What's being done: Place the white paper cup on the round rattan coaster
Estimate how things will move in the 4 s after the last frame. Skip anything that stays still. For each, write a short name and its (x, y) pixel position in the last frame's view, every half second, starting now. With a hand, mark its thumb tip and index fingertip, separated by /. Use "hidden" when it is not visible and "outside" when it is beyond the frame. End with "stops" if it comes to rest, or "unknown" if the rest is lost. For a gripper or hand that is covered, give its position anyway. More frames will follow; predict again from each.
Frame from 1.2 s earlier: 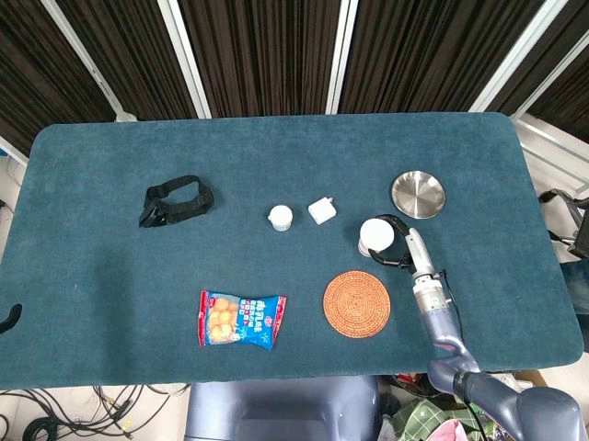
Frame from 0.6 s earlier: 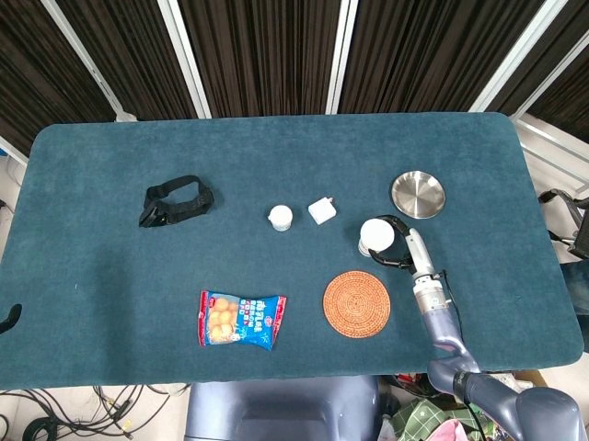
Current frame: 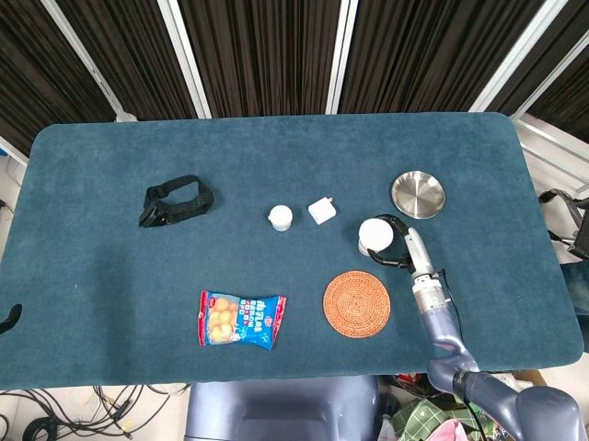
white paper cup: (375, 236) (375, 233) (377, 250) (377, 296) (370, 299) stops
right robot hand: (368, 249)/(375, 218) (368, 247)/(374, 214) (373, 267)/(375, 231) (375, 314)/(372, 275) (367, 318)/(364, 279) (365, 318)/(363, 276) (368, 322)/(368, 267) (403, 317)/(406, 250) (445, 305)/(450, 235)

